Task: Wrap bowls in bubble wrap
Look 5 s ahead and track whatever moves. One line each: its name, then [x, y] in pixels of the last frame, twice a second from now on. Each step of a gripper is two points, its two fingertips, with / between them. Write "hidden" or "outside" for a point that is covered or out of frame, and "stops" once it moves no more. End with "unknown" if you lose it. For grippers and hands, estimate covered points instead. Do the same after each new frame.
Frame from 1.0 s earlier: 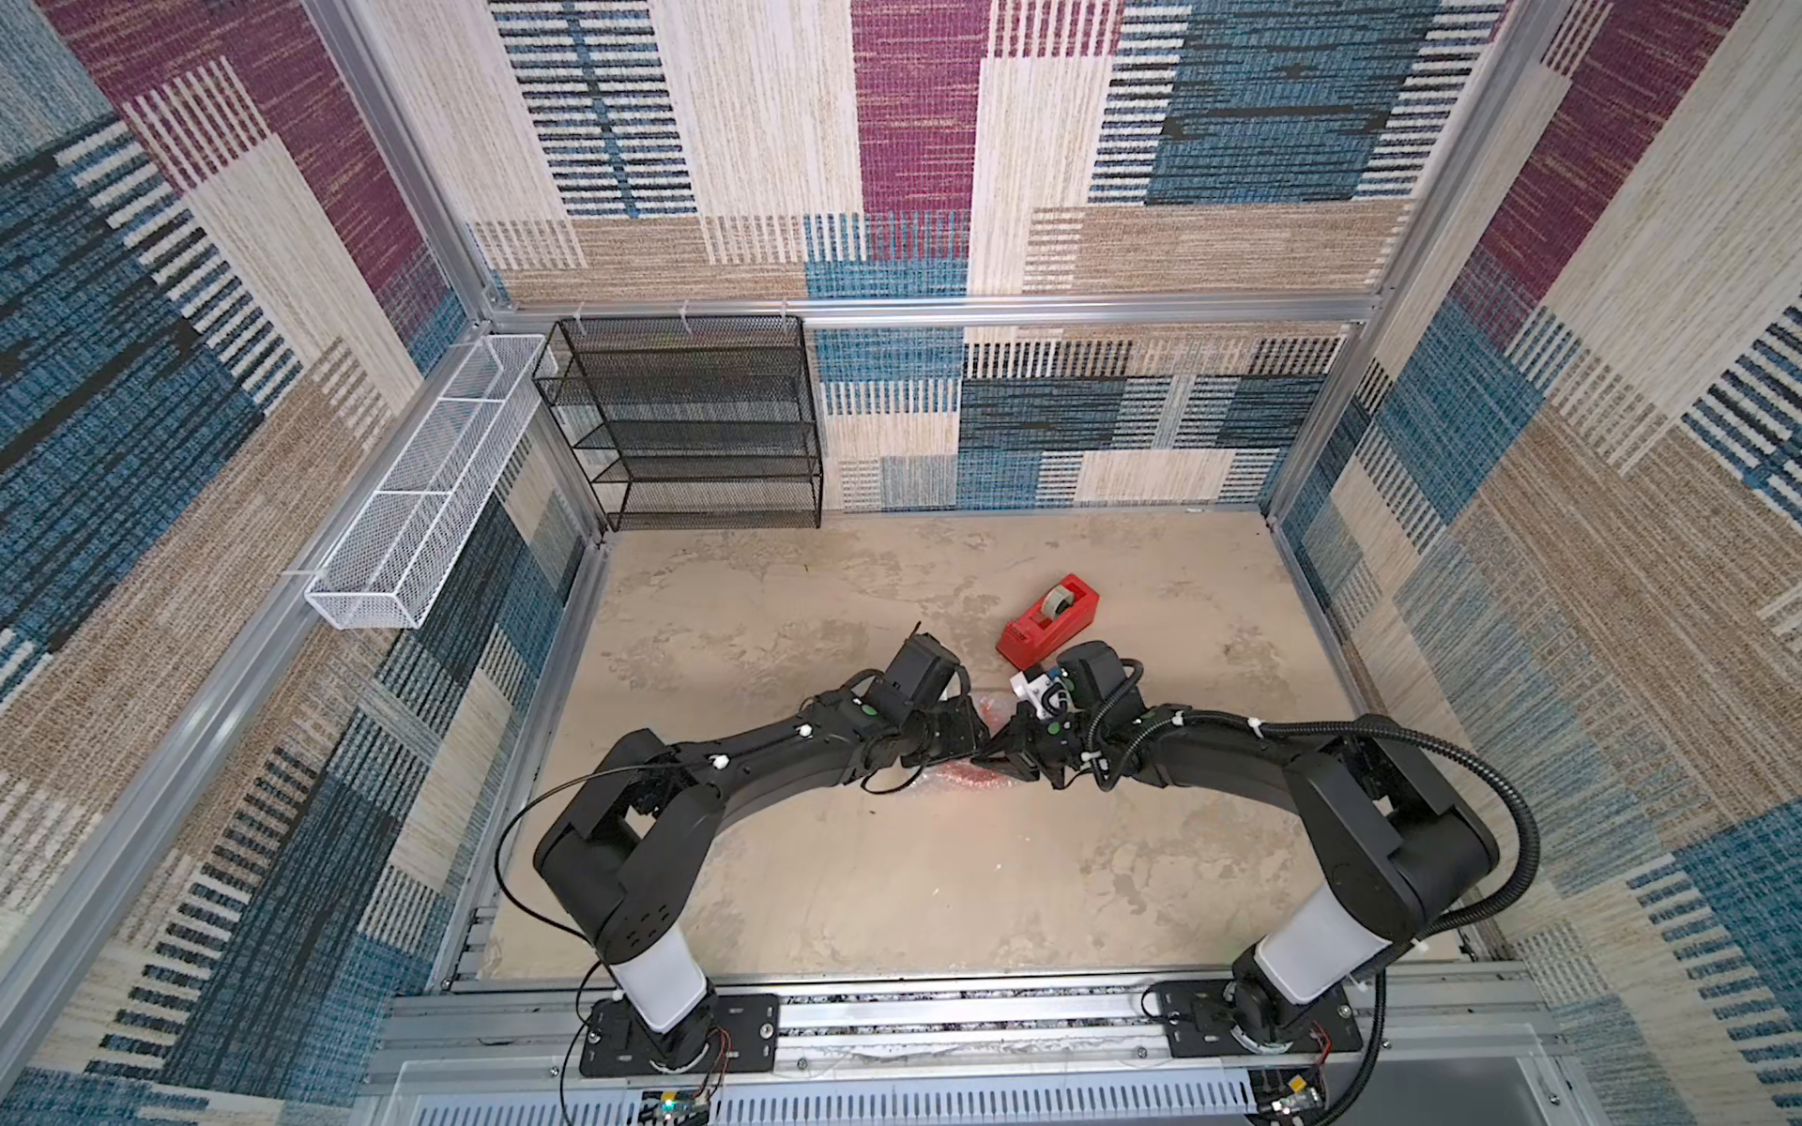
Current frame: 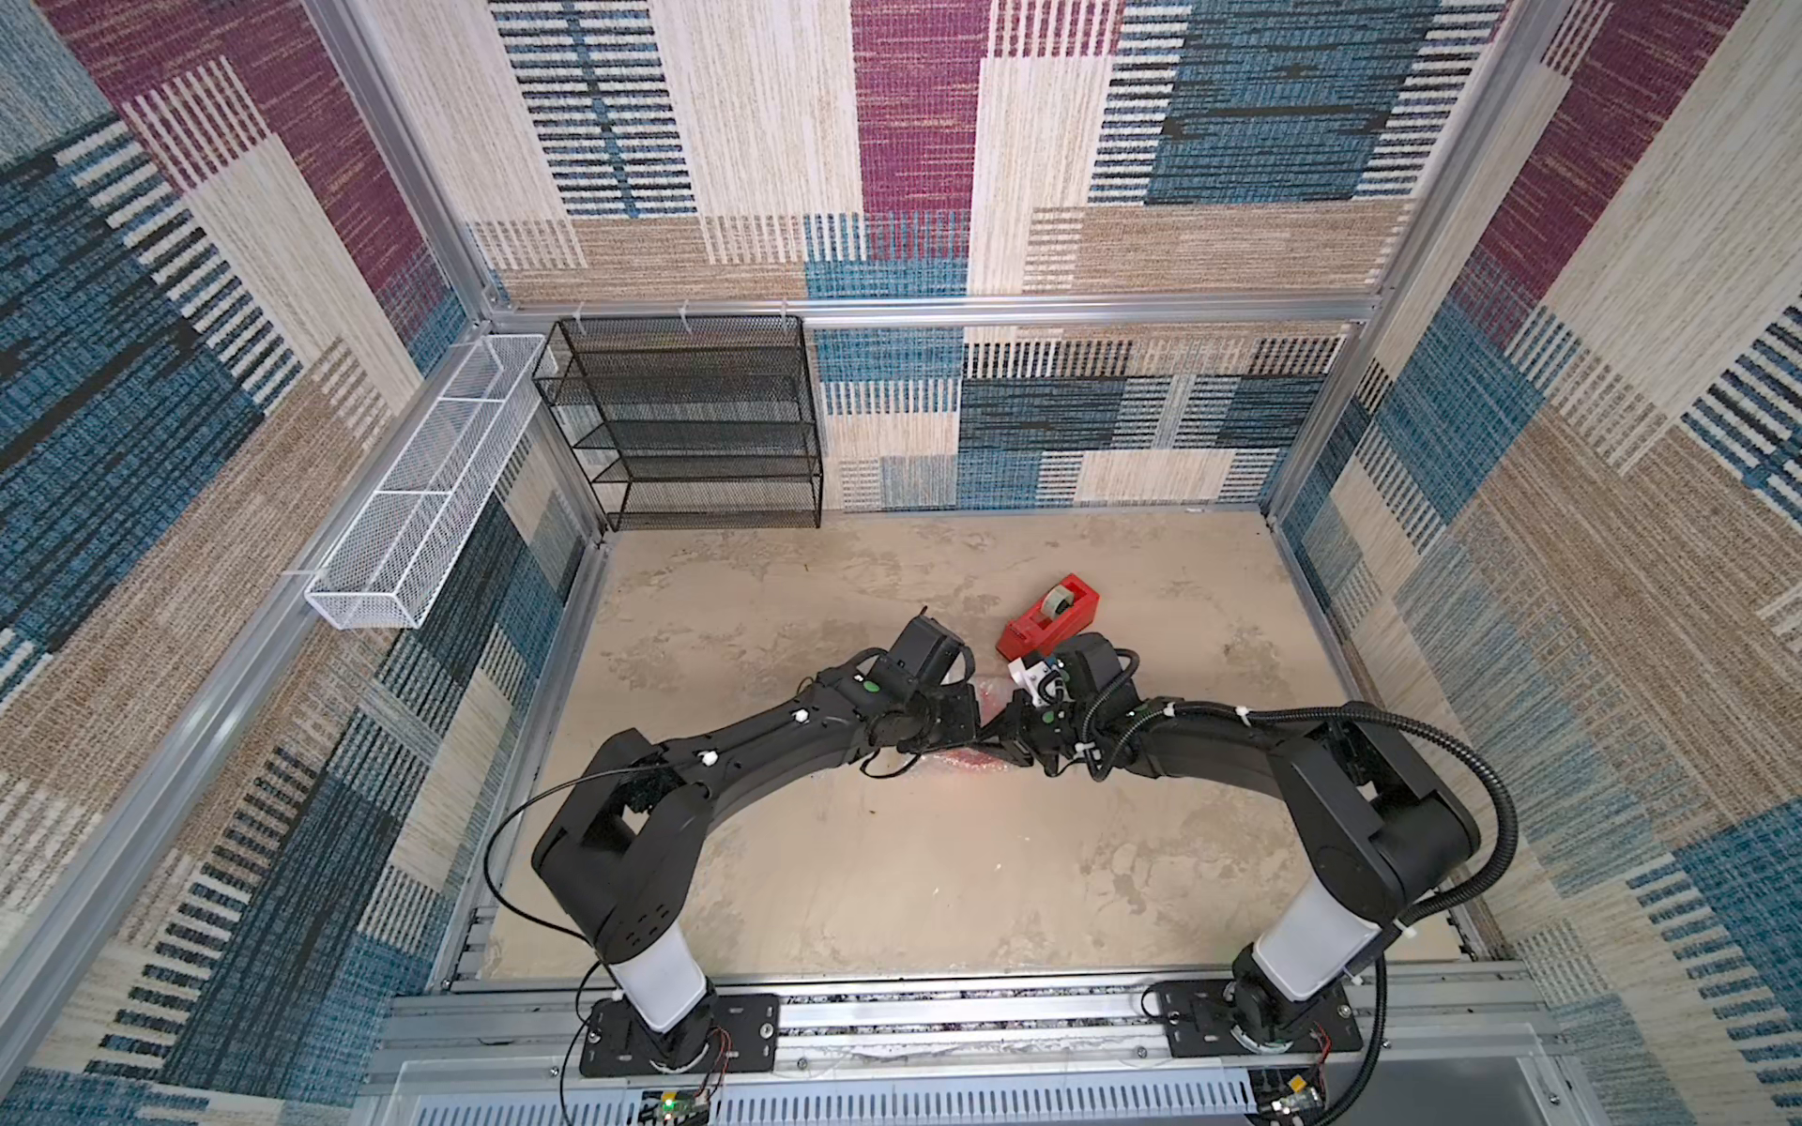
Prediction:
robot's right gripper: [969, 742]/[970, 742] [971, 743]/[971, 743] [976, 743]/[977, 743] [972, 736]/[973, 736] [973, 738]/[973, 738] [974, 740]/[974, 740] [979, 734]/[986, 740] [979, 718]/[994, 727] [986, 708]/[998, 715] [989, 706]/[996, 708] [980, 718]/[985, 719]

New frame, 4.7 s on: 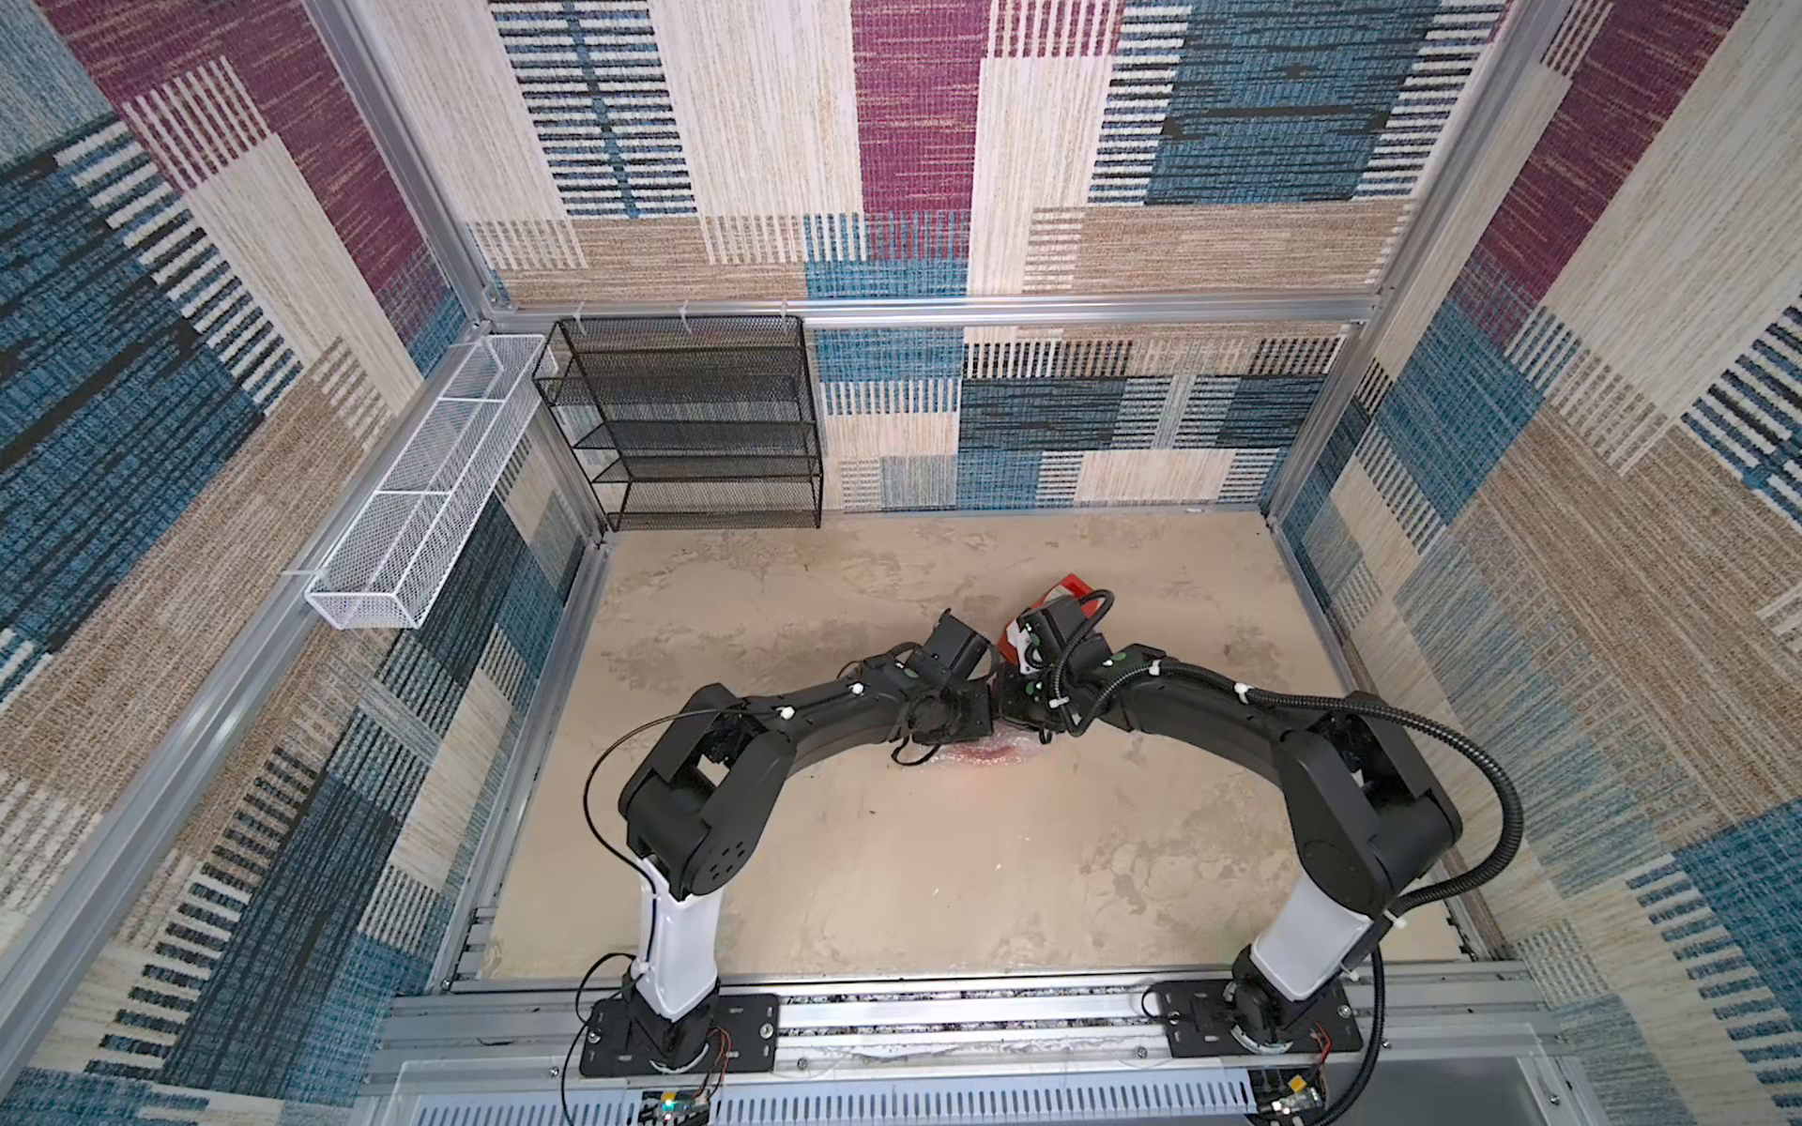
robot's left gripper: [978, 726]/[982, 725] [969, 730]/[974, 730] [963, 734]/[967, 734] [972, 728]/[977, 727] [974, 717]/[985, 716] [966, 703]/[980, 702] [867, 662]/[897, 660] [733, 660]/[818, 651] [653, 671]/[735, 657] [650, 706]/[725, 693] [666, 696]/[738, 688]
robot's right gripper: [981, 709]/[986, 711] [977, 722]/[982, 723] [968, 727]/[971, 728] [973, 696]/[988, 700] [991, 689]/[1010, 694] [1007, 678]/[1027, 685] [1051, 646]/[1117, 663] [1140, 598]/[1217, 623] [1192, 644]/[1269, 669] [1197, 665]/[1272, 681] [1182, 667]/[1255, 675]

